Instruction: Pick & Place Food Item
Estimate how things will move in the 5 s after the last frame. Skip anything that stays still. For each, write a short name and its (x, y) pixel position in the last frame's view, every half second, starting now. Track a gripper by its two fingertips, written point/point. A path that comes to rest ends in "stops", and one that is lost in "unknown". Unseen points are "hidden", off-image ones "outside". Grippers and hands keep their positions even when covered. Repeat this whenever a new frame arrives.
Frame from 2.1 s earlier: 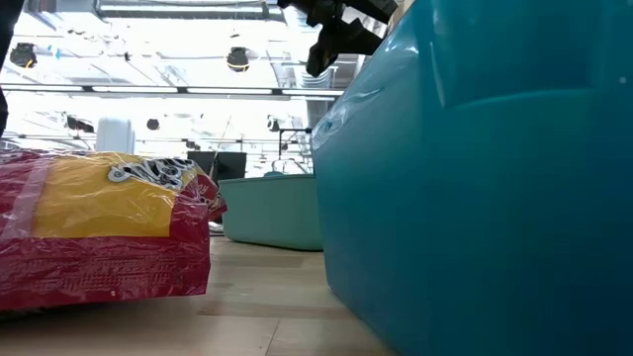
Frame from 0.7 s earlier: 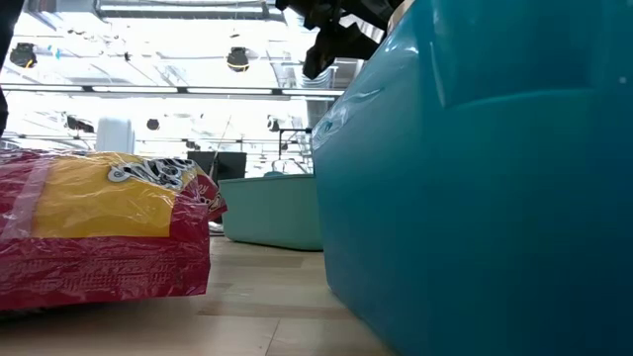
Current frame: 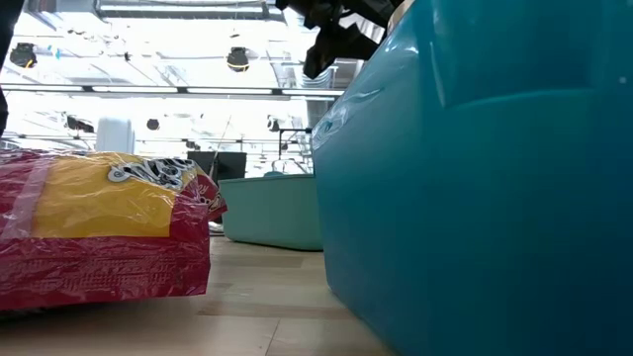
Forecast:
robot's left gripper: (392, 61)/(404, 38) (381, 58)/(396, 24) (350, 46)/(364, 23) (348, 30)/(356, 5) (360, 33)/(367, 9) (364, 34)/(372, 4) (363, 38)/outside (383, 37)/outside (385, 27)/(393, 1) stops
robot's right gripper: (411, 59)/(403, 77) (426, 66)/(419, 81) (433, 36)/(427, 50) (415, 19)/(411, 33) outside/(384, 12) outside/(373, 16) outside/(372, 15) outside/(371, 10) stops

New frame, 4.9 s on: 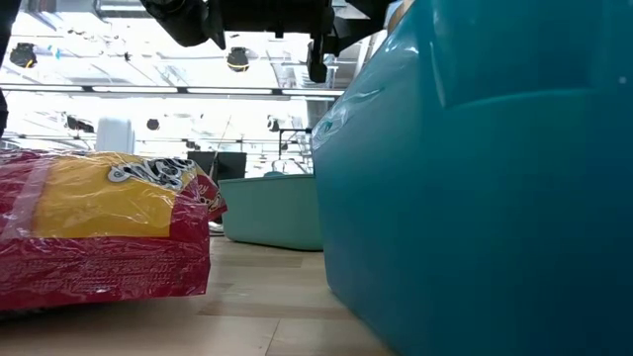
dark food package with tan end: hidden (406, 24) (391, 29) (380, 28) (374, 31) (365, 43) (357, 53) stops
robot's left gripper: (385, 25)/(392, 4) (385, 32)/(392, 12) (375, 36)/(381, 15) (368, 43)/(375, 22) (362, 53)/(369, 32) (350, 73)/(357, 52) (341, 85)/(349, 65) stops
robot's right gripper: outside/(371, 11) outside/(376, 25) outside/(389, 28) outside/(389, 14) (387, 5)/(374, 41) (382, 8)/(367, 46) (369, 20)/(355, 60) (366, 25)/(357, 53) (363, 29)/(352, 63) (364, 28)/(353, 62) (361, 35)/(355, 57)

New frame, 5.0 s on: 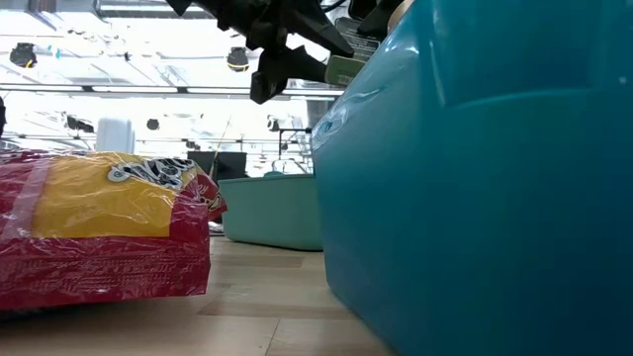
robot's left gripper: (340, 87)/(348, 67) (338, 89)/(348, 64) (334, 88)/(348, 47) (321, 64)/(333, 29) (295, 62)/(306, 42) (259, 33)/(264, 18) (252, 7)/outside outside outside outside outside
robot's right gripper: (361, 35)/(355, 57) (361, 37)/(355, 57) (370, 43)/(364, 64) (411, 19)/(402, 39) (453, 7)/(437, 26) outside (480, 26)/(447, 34) outside/(470, 5) outside (522, 44)/(479, 40) (555, 40)/(505, 37)

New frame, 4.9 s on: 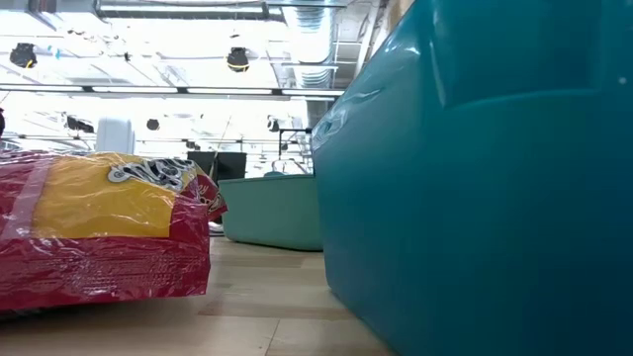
jar with tan lid: (432, 102) (424, 99) (421, 98) (412, 96) (403, 94) (394, 93) (398, 94) stops
robot's right gripper: (551, 23)/(502, 20) (571, 31)/(516, 28) (584, 44)/(525, 42) (557, 42)/(503, 40) (565, 55)/(508, 55) (565, 77)/(507, 79) (557, 80)/(500, 81) (549, 87)/(497, 83) (556, 92)/(505, 87) (557, 92)/(506, 87) (569, 110)/(514, 105)

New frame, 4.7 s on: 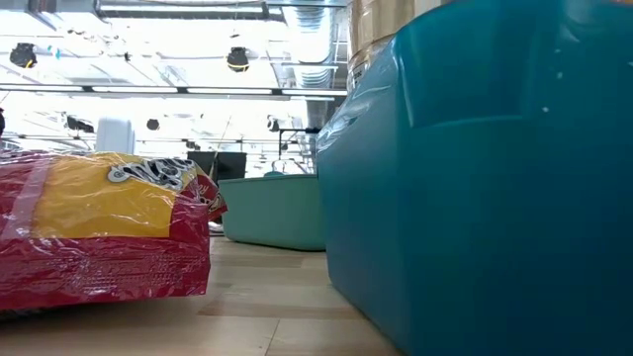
robot's right gripper: (565, 104)/(513, 99) (566, 108)/(507, 104) (575, 104)/(496, 101) (547, 103)/(489, 101) (480, 71)/(440, 73) (366, 27)/(347, 47) (343, 37)/(333, 60) (327, 68)/(325, 73) (344, 85)/(344, 86) (406, 104)/(406, 104) (462, 143)/(462, 143)

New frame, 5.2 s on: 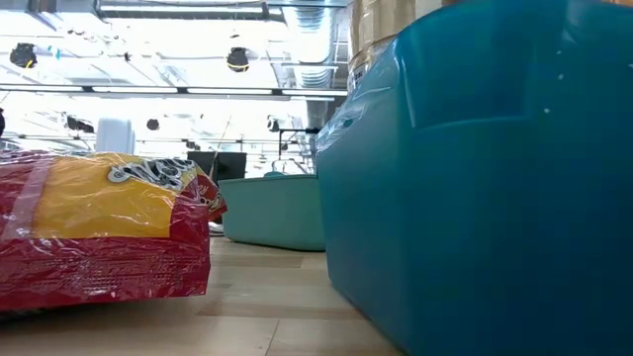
robot's right gripper: (480, 166)/(480, 166) (527, 231)/(527, 231) (523, 235)/(523, 235) (519, 231)/(519, 232) (508, 241)/(508, 243) (511, 253)/(510, 252) (510, 252)/(510, 251) (508, 251)/(508, 251) (508, 251)/(508, 251) (490, 220)/(490, 220) (448, 106)/(447, 107)

